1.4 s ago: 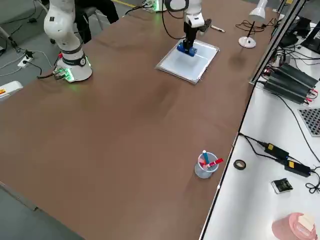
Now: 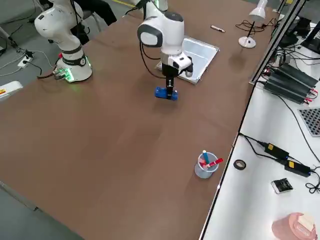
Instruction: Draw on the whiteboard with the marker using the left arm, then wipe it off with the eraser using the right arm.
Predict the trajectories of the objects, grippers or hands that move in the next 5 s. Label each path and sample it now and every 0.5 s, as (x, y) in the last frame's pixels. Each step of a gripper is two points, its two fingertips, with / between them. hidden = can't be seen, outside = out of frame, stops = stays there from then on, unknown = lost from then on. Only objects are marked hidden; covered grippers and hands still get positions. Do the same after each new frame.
blue eraser: (166, 94) (164, 104) (161, 114) (159, 122) stops
robot's right gripper: (169, 97)/(169, 91) (168, 110)/(168, 104) (165, 121)/(166, 114) (161, 126)/(163, 119) (161, 124)/(164, 118) (160, 125)/(165, 115) (159, 122)/(165, 111) (167, 102)/(174, 93) (174, 78)/(183, 68) (170, 60)/(180, 50) (161, 42)/(173, 33)

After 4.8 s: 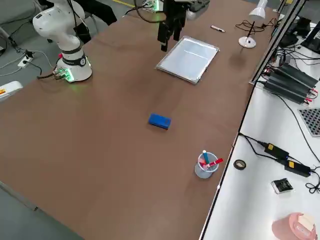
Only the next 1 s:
robot's right gripper: (164, 50)/(175, 40) (158, 38)/(170, 28) (157, 40)/(170, 31)

